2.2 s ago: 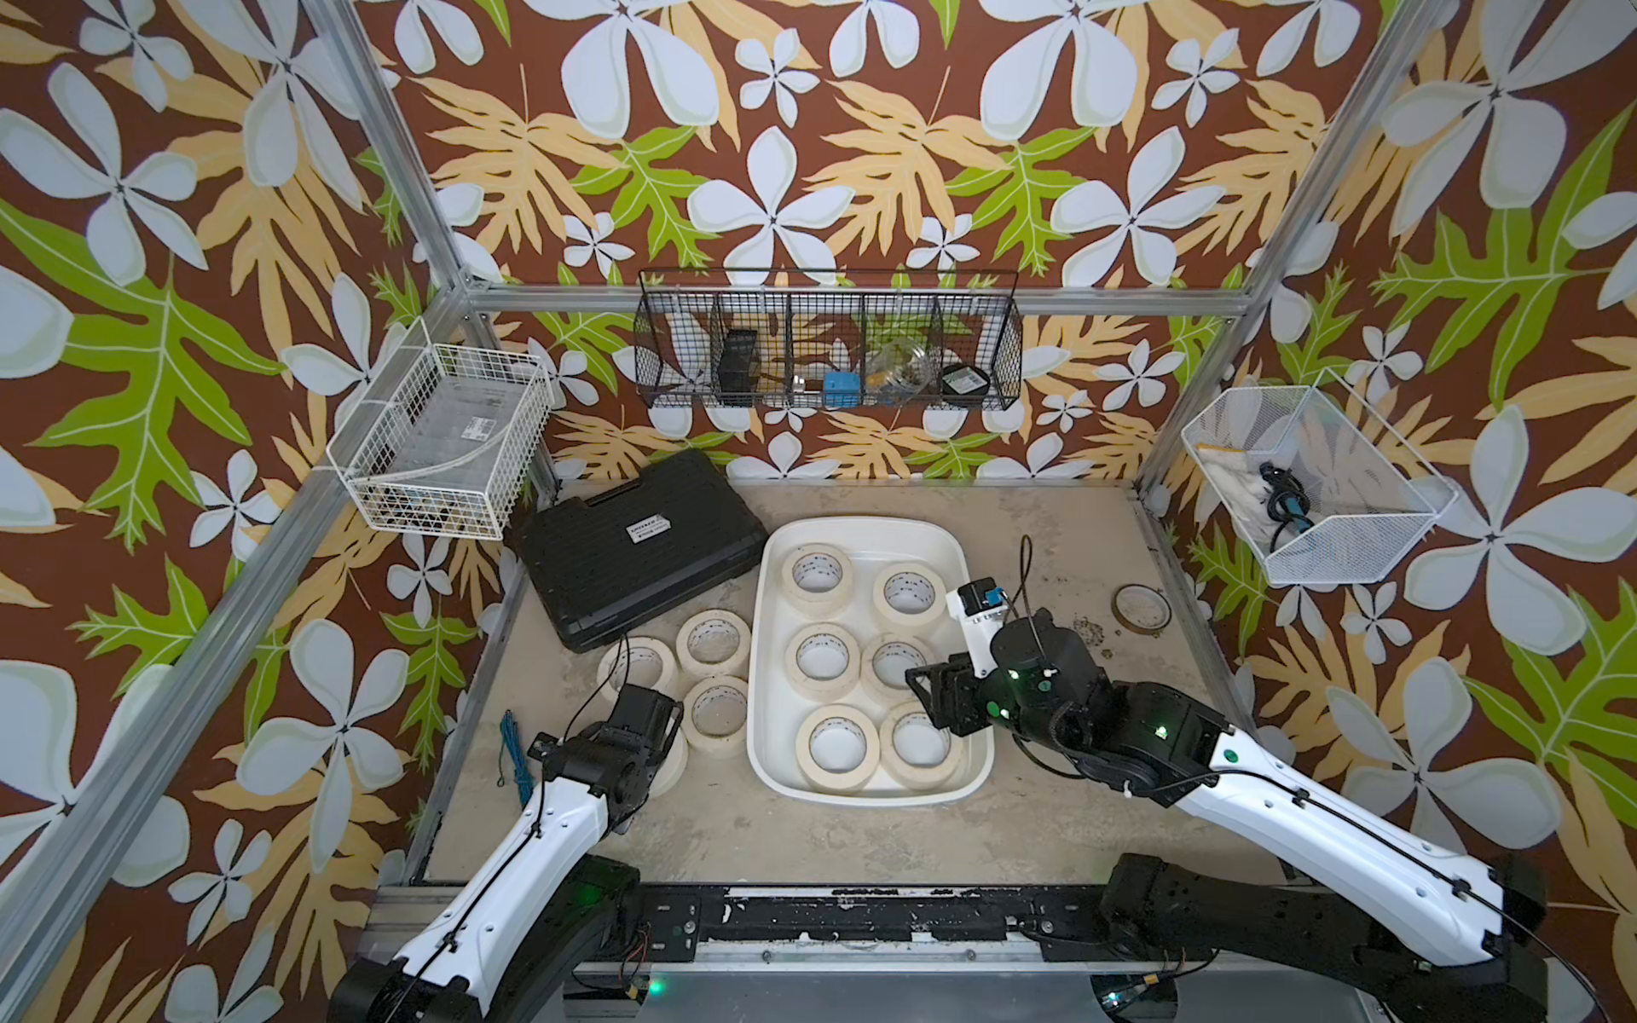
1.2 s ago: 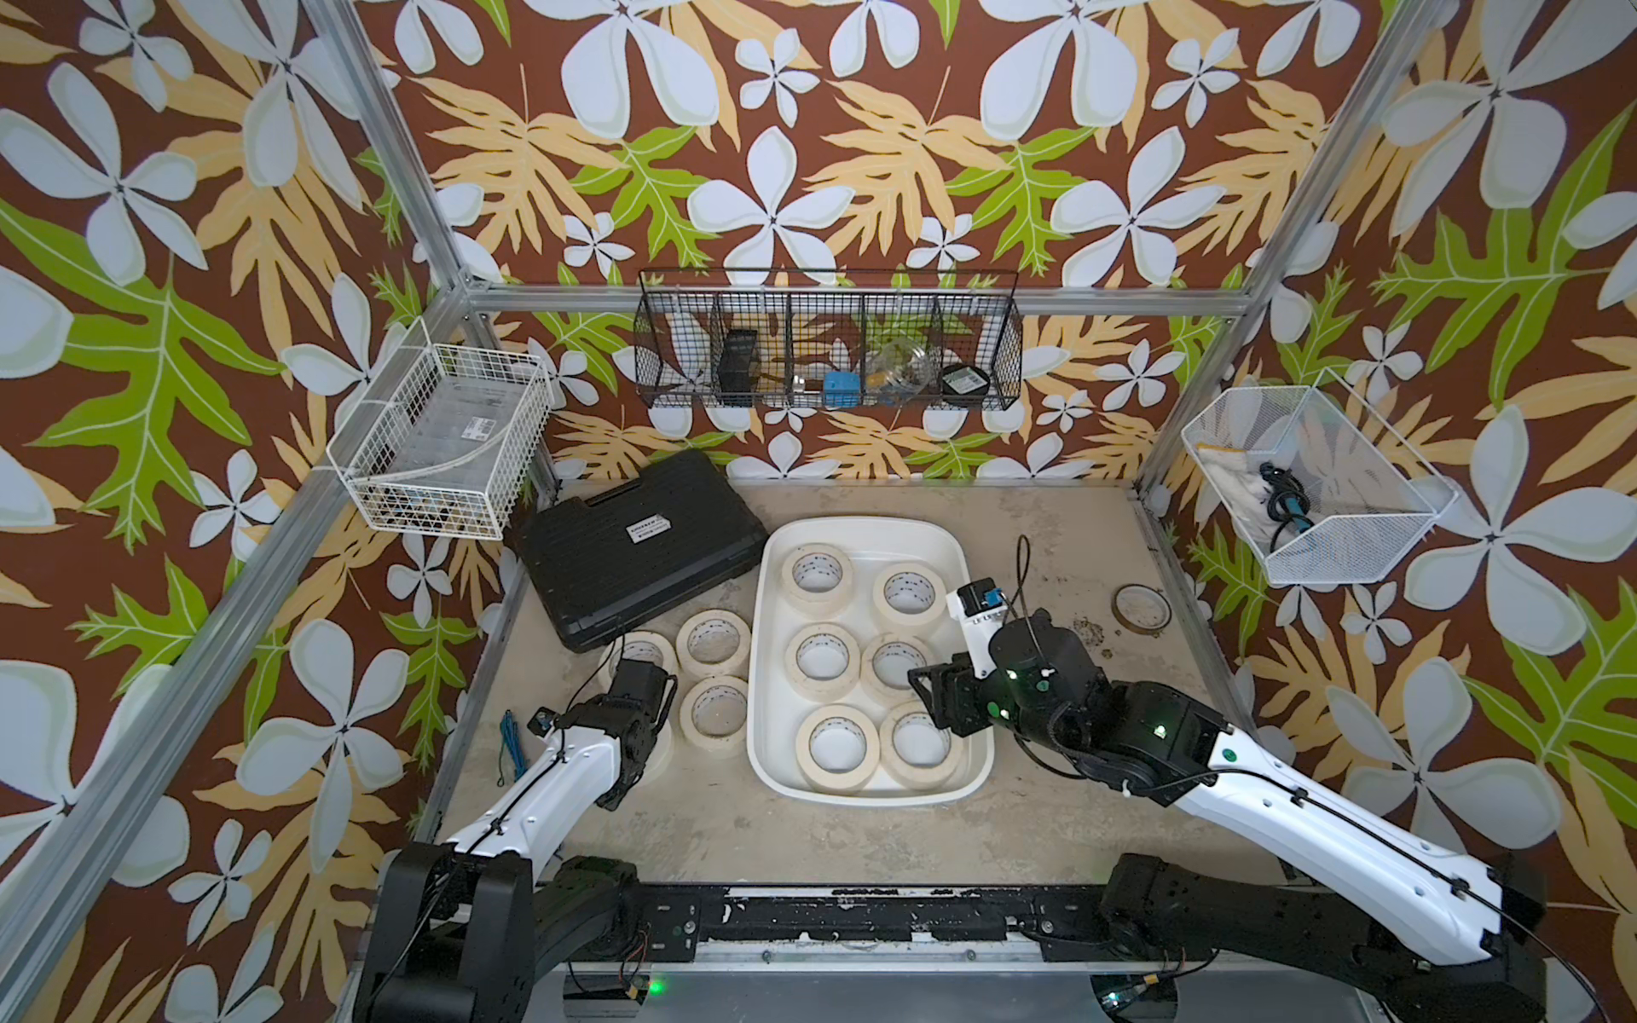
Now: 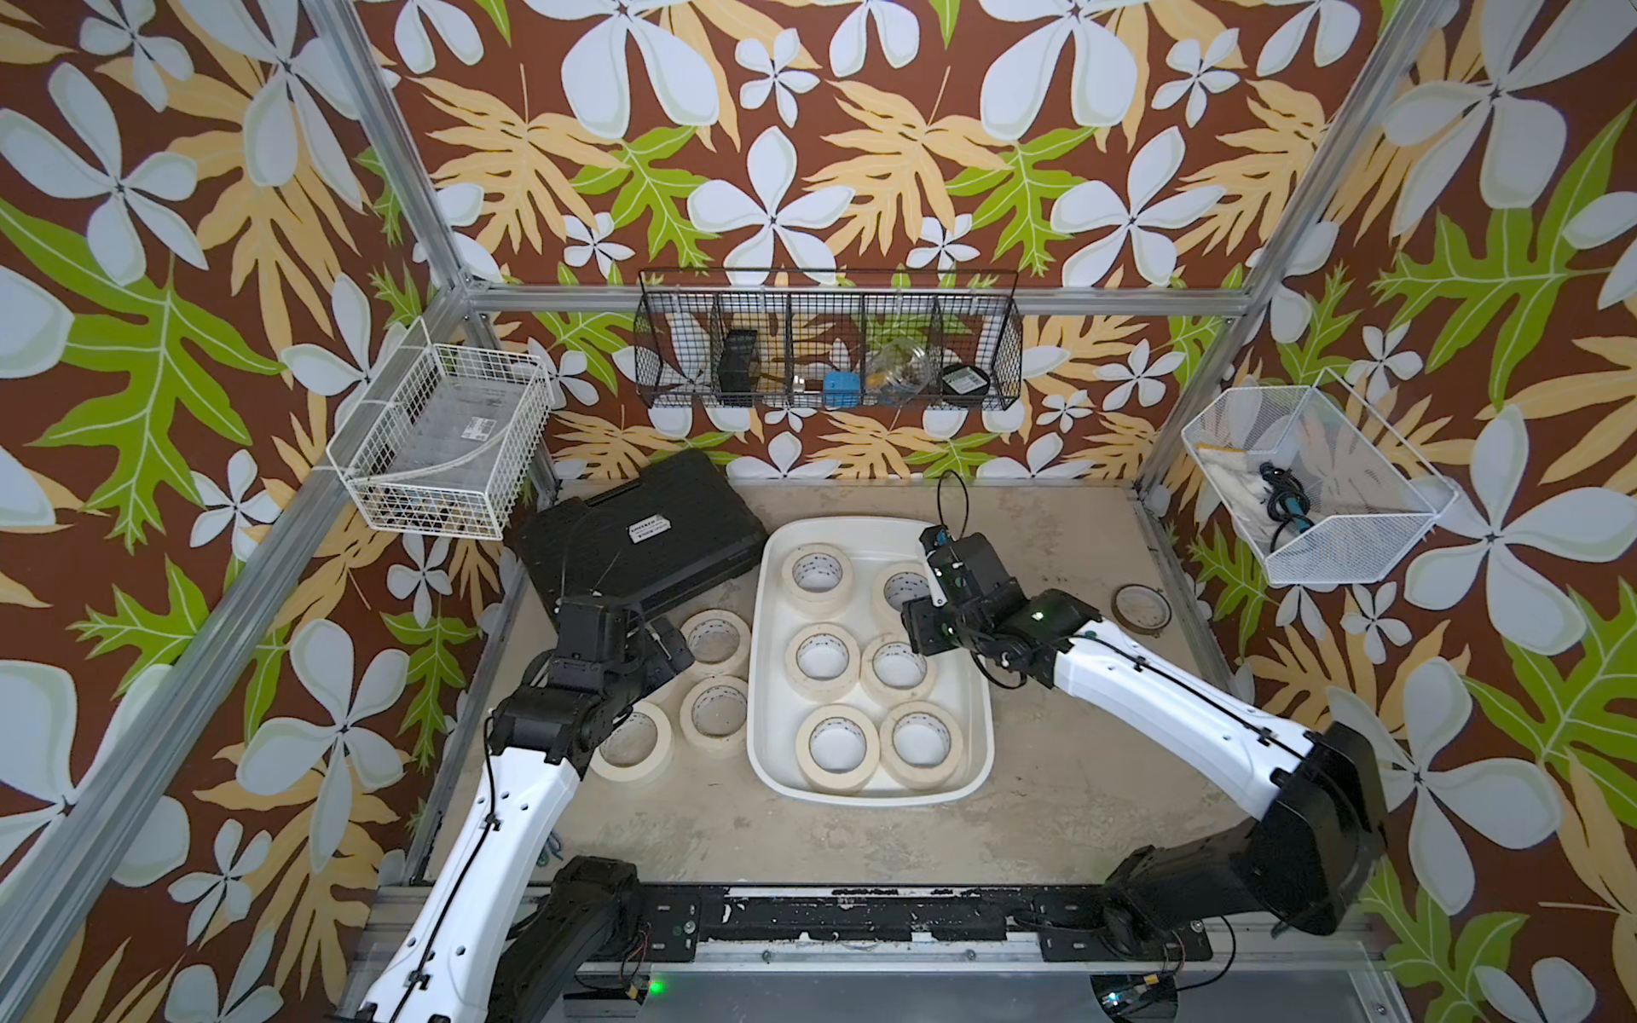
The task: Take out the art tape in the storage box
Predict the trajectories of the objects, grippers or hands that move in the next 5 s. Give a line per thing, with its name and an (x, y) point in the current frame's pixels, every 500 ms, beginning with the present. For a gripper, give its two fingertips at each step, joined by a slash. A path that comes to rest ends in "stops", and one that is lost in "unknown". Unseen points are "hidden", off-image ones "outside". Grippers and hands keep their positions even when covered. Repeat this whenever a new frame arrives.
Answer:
cream masking tape roll: (908, 596) (908, 596) (908, 596) (912, 598) (913, 598) (909, 595) (900, 599) (893, 619) (883, 655) (883, 668) (879, 668)
left gripper: (657, 634)/(680, 665) (705, 643)/(720, 671) (752, 652)/(760, 678) (754, 649)/(761, 674) (756, 649)/(763, 675) (757, 652)/(765, 678) (775, 646)/(781, 675) (818, 629)/(821, 668) (854, 629)/(857, 670) (867, 637)/(867, 673) (866, 644)/(868, 668)
right gripper: (905, 614)/(918, 650) (911, 596)/(926, 627) (916, 578)/(934, 604) (917, 582)/(937, 604) (919, 584)/(938, 601) (920, 585)/(935, 594) (915, 590)/(931, 599) (908, 609)/(923, 619) (898, 644)/(913, 655) (898, 657)/(913, 668) (896, 654)/(912, 672)

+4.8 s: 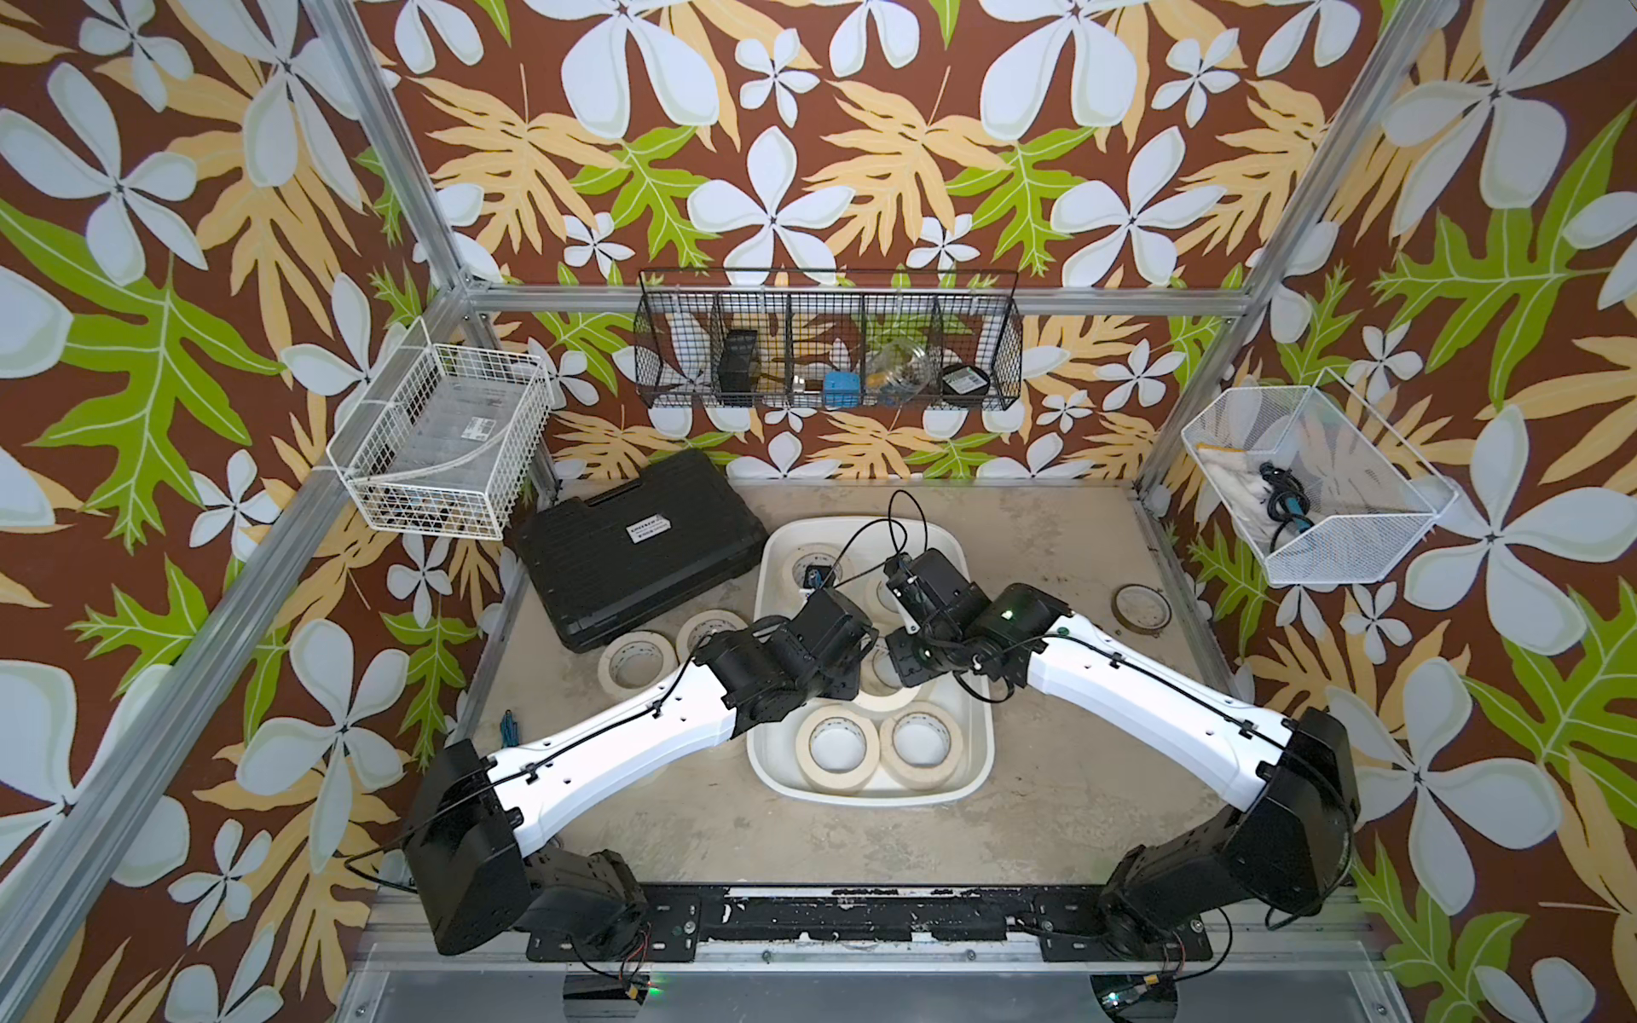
cream masking tape roll: (880, 668) (878, 668) (847, 674) (751, 718) (698, 782) (701, 806) stops
left gripper: (867, 642)/(867, 670) (865, 648)/(869, 666) (832, 660)/(841, 675) (744, 714)/(756, 729) (695, 775)/(708, 789) (694, 798)/(707, 811) (692, 794)/(713, 815) (719, 756)/(739, 781) (755, 709)/(770, 738) (761, 686)/(775, 714) (754, 685)/(770, 697)
right gripper: (898, 657)/(913, 668) (894, 649)/(911, 678) (893, 639)/(911, 676) (897, 645)/(915, 683) (896, 649)/(914, 687) (897, 650)/(915, 688) (898, 650)/(916, 688) (901, 647)/(918, 685) (904, 643)/(920, 682) (876, 613)/(889, 647) (841, 577)/(851, 606)

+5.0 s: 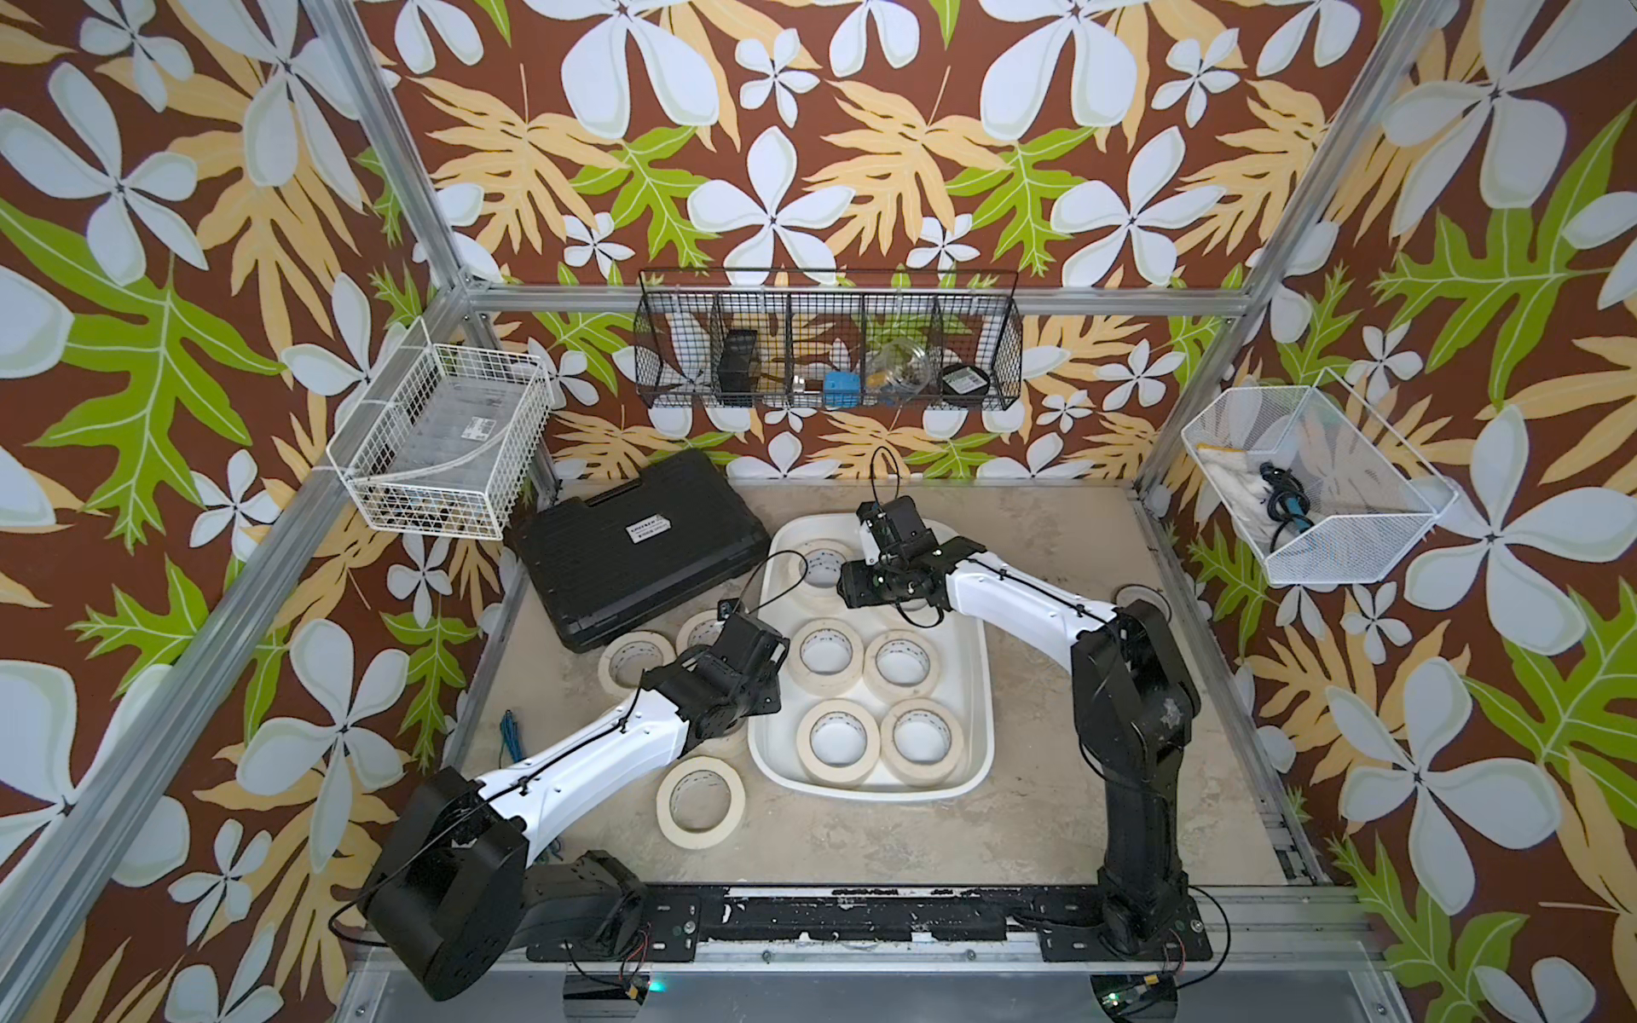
white plastic storage box: (872, 657) (876, 643) (880, 621) (882, 610) stops
cream masking tape roll: (821, 570) (825, 557) (822, 540) (825, 532) (832, 528) (859, 545) (887, 618) (893, 659) (887, 670) (865, 701) (838, 762)
cream masking tape roll: (824, 655) (827, 642) (830, 624) (833, 612) (834, 609) (834, 609) (834, 609) hidden hidden (834, 609) (834, 609)
cream masking tape roll: (900, 662) (905, 650) (903, 626) (905, 615) stops
cream masking tape roll: (836, 742) (844, 726) (850, 702) (853, 688) stops
cream masking tape roll: (923, 739) (927, 723) (929, 696) (930, 681) stops
left gripper: (754, 685)/(770, 696) (758, 672)/(774, 682) (763, 654)/(779, 665) (768, 643)/(784, 653) (763, 623)/(784, 641) (779, 588)/(789, 619) (843, 594)/(840, 633) (878, 636)/(872, 671) (873, 653)/(873, 671) (848, 686)/(853, 704) (822, 748)/(830, 764)
right gripper: (839, 575)/(849, 604) (840, 557)/(853, 572) (835, 540)/(850, 552) (838, 530)/(853, 543) (847, 524)/(862, 537) (880, 538)/(895, 550) (909, 610)/(925, 623) (912, 648)/(929, 666) (912, 646)/(931, 678) (917, 637)/(938, 678) (924, 637)/(943, 678)

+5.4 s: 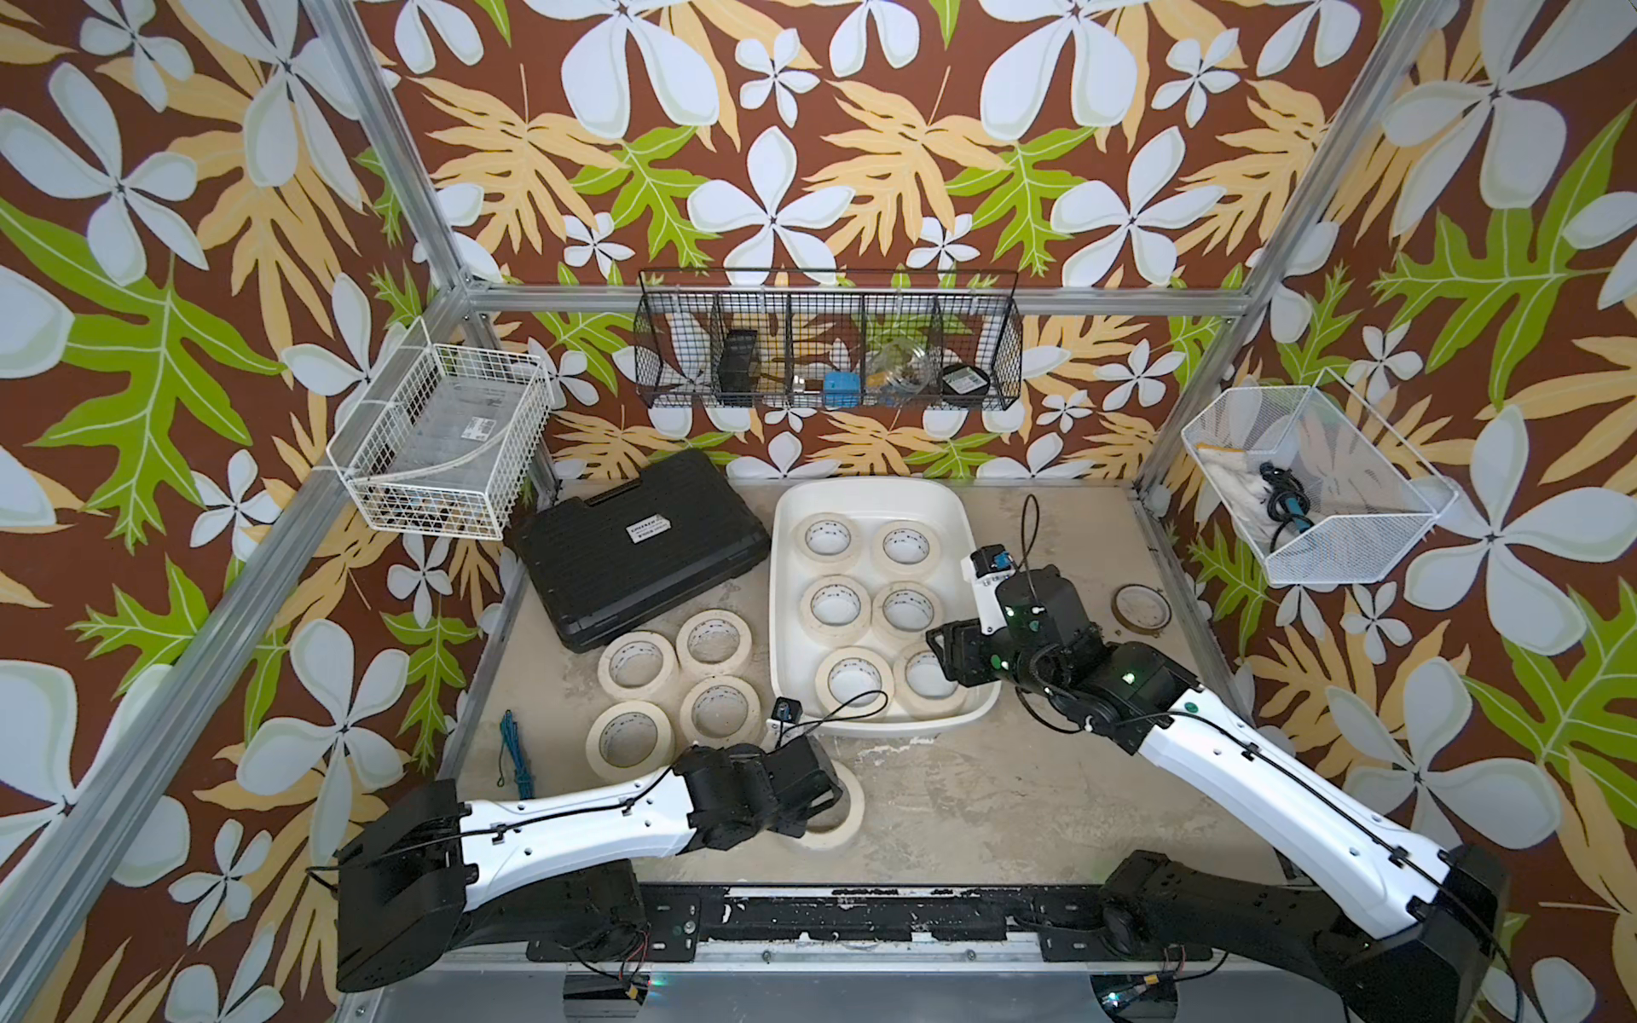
cream masking tape roll: (834, 609) (834, 609) (834, 609) (834, 609) (834, 609) (834, 609) (838, 598) (863, 600) (882, 632) (896, 665) (898, 663)
left gripper: (803, 793)/(813, 808) (793, 790)/(803, 806) (798, 777)/(816, 808) (790, 757)/(806, 790) (780, 754)/(794, 787) (774, 752)/(787, 785) (783, 741)/(796, 775) (802, 702)/(810, 738) (846, 670)/(849, 707) (891, 643)/(888, 681) (891, 643)/(888, 669)
right gripper: (929, 637)/(946, 678) (918, 634)/(934, 675) (903, 606)/(916, 642) (870, 575)/(880, 604) (855, 580)/(869, 605) (844, 585)/(859, 606) (850, 586)/(866, 598) (878, 590)/(894, 602) (897, 618)/(913, 632) (912, 648)/(927, 663) (910, 647)/(927, 674)

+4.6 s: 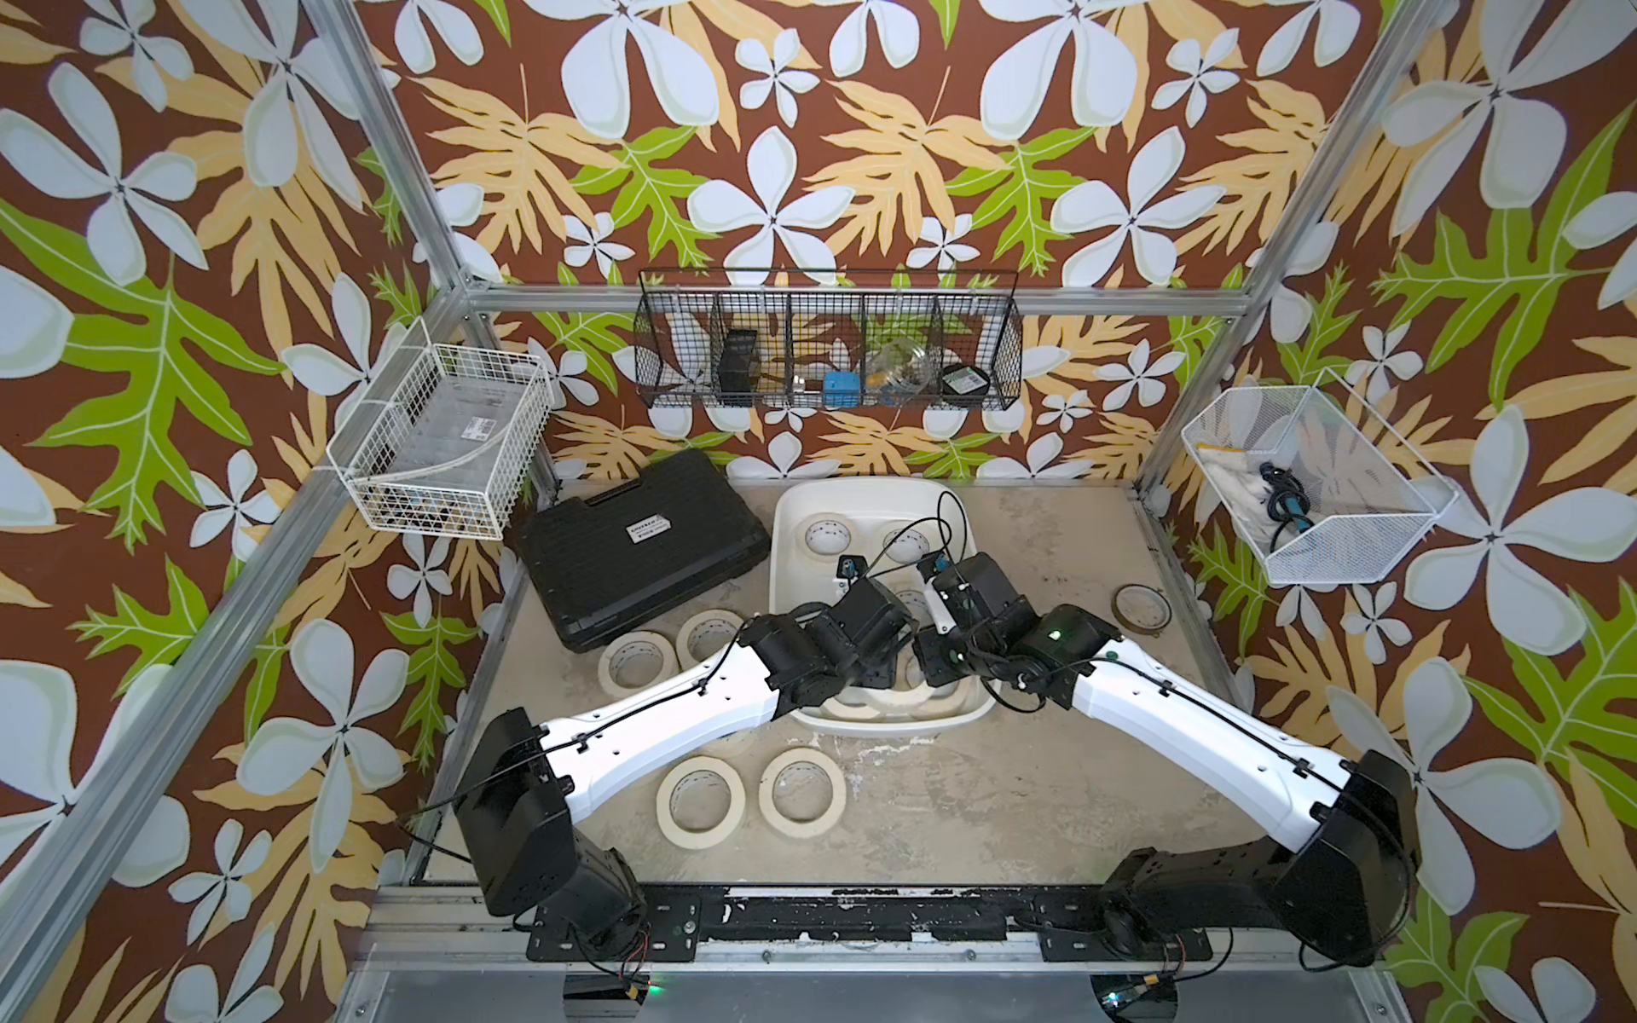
cream masking tape roll: (898, 665) (898, 663) (893, 669) (904, 725) (912, 786) (903, 800) stops
left gripper: (893, 642)/(888, 678) (891, 644)/(888, 667) (886, 654)/(886, 672) (890, 714)/(894, 731) (897, 775)/(903, 792) (893, 791)/(901, 807) (889, 789)/(896, 804) (889, 782)/(899, 806) (894, 763)/(904, 795) (881, 672)/(890, 703) (859, 565)/(875, 587)
right gripper: (913, 650)/(929, 665) (910, 646)/(927, 676) (922, 637)/(941, 677) (952, 627)/(972, 671) (965, 627)/(983, 671) (964, 632)/(984, 676) (963, 636)/(983, 679) stops

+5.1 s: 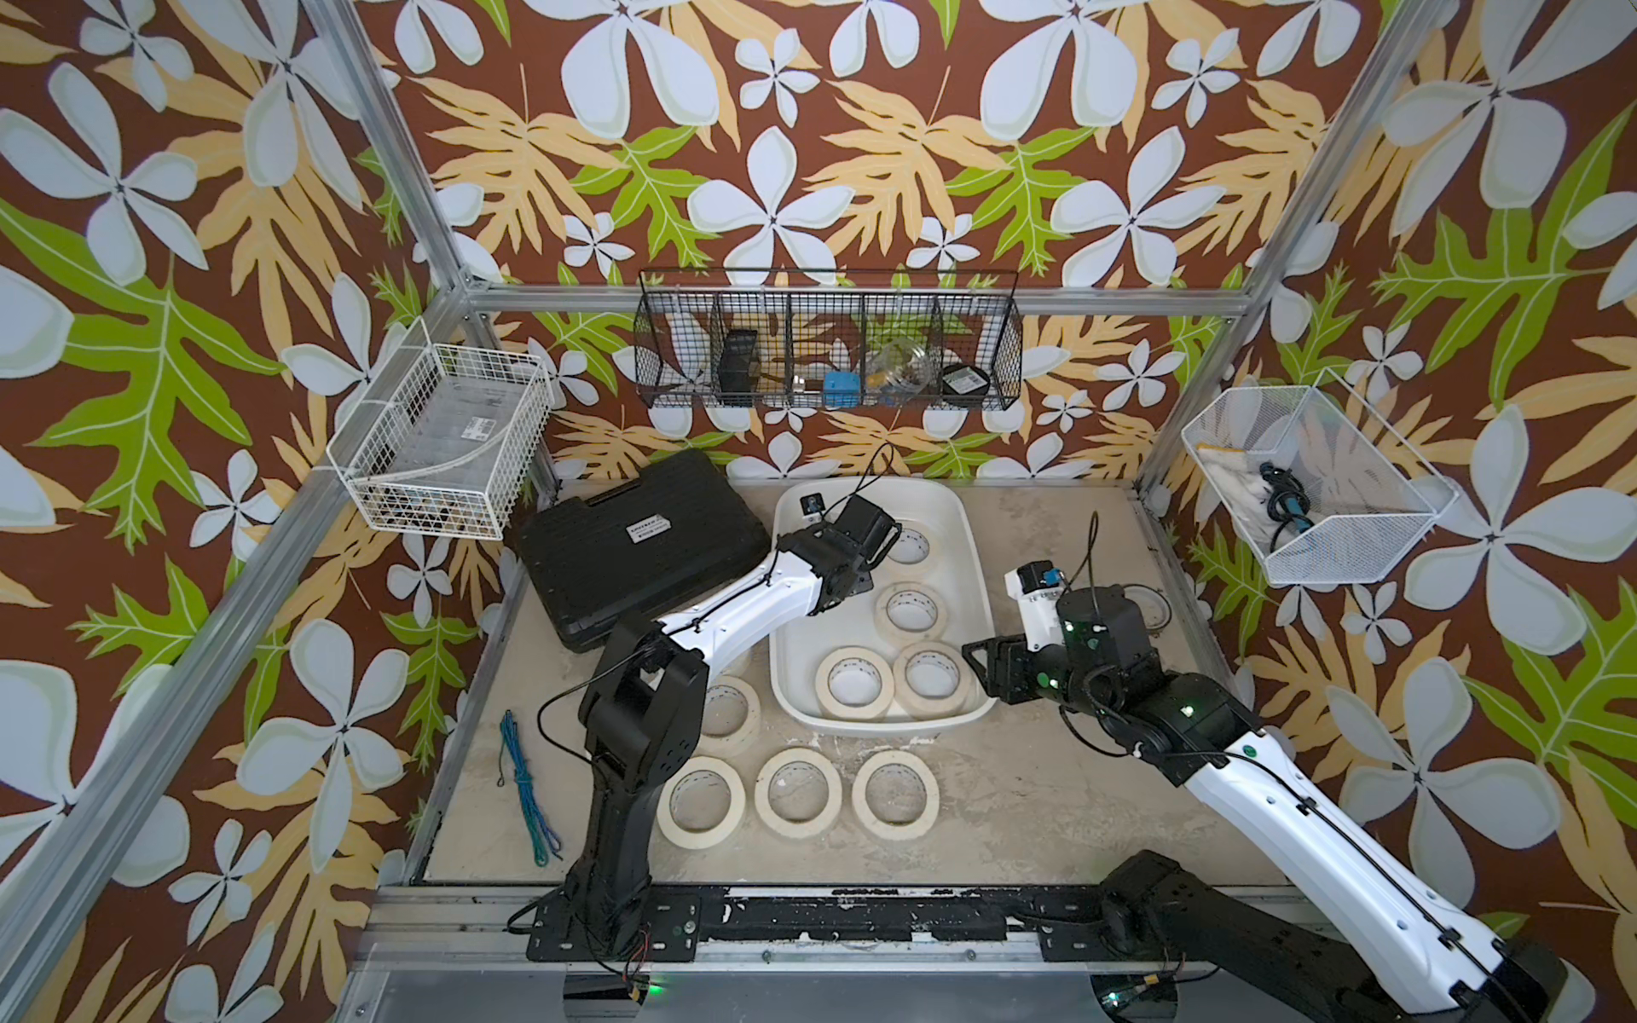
cream masking tape roll: (826, 537) hidden (826, 537) (828, 539) (833, 551) (844, 567) (867, 606) (890, 674) (899, 692) stops
left gripper: (857, 550)/(875, 570) (834, 532)/(859, 547) (816, 537)/(839, 555) (816, 543)/(830, 557) (813, 555)/(827, 566) (821, 568)/(835, 579) (849, 602)/(860, 615) (875, 664)/(882, 679) (881, 678)/(886, 695) (885, 680)/(888, 698) (903, 665)/(895, 706)
right gripper: (962, 647)/(985, 691) (954, 657)/(977, 696) (952, 660)/(975, 701) (952, 662)/(972, 703) (952, 662)/(972, 703) (951, 661)/(972, 702) (949, 659)/(971, 700) (938, 661)/(958, 701) (921, 670)/(941, 706) (921, 675)/(939, 706) (934, 680)/(946, 698)

